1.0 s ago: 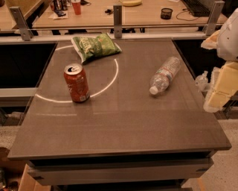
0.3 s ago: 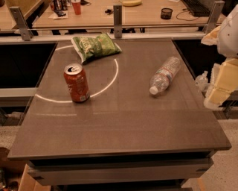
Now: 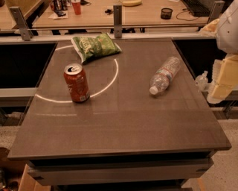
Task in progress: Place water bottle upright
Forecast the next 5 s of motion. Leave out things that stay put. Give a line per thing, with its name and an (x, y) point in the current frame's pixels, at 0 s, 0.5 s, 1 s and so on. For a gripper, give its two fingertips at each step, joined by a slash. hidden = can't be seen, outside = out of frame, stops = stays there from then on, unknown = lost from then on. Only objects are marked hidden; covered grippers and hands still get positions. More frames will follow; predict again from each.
clear plastic water bottle: (166, 75) (166, 75) (166, 75) (166, 75) (166, 75) (166, 75) (166, 75) (166, 75) (166, 75) (163, 72) (161, 70)
robot gripper with yellow fingers: (200, 33)/(213, 100) (192, 27)/(222, 89) (185, 30)/(229, 82) (170, 36)/(211, 79) (162, 40)/(202, 79) (149, 46)/(189, 78) (142, 53)/(181, 79) (146, 58)/(182, 81) (149, 63)/(183, 82) (151, 63)/(178, 78) (153, 62)/(172, 74)

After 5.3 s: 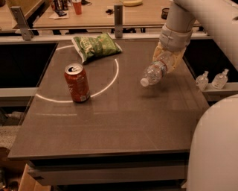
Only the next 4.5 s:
clear plastic water bottle: (159, 68) (161, 54) (161, 40) (155, 35) (153, 35) (153, 41) (152, 49) (153, 54) (155, 62) (155, 67)
robot gripper with yellow fingers: (154, 62)/(168, 72) (159, 46)/(171, 60) (164, 33)/(168, 52) (155, 33)/(157, 53) (151, 36)/(150, 55) (148, 44)/(146, 60) (148, 52)/(145, 67) (149, 57)/(147, 72) (151, 65)/(148, 79) (151, 70)/(148, 84)

